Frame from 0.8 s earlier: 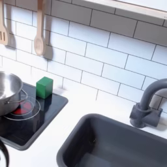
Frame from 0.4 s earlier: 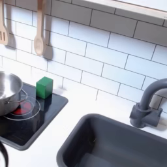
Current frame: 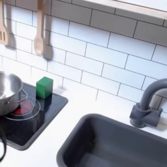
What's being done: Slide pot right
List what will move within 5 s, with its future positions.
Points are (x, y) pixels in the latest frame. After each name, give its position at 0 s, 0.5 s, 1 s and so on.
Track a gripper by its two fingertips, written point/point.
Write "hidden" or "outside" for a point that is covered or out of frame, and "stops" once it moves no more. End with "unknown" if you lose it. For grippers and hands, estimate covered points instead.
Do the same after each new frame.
silver metal pot: (1, 93) (1, 93) (1, 93) (1, 93) (1, 93) (1, 93) (1, 93) (1, 93) (3, 95) (7, 100) (15, 106)
gripper: outside outside outside outside/(5, 105) outside/(3, 92) outside/(4, 84) outside/(4, 89) outside/(4, 96) outside/(4, 100) outside/(13, 105) (4, 101)/(24, 109)

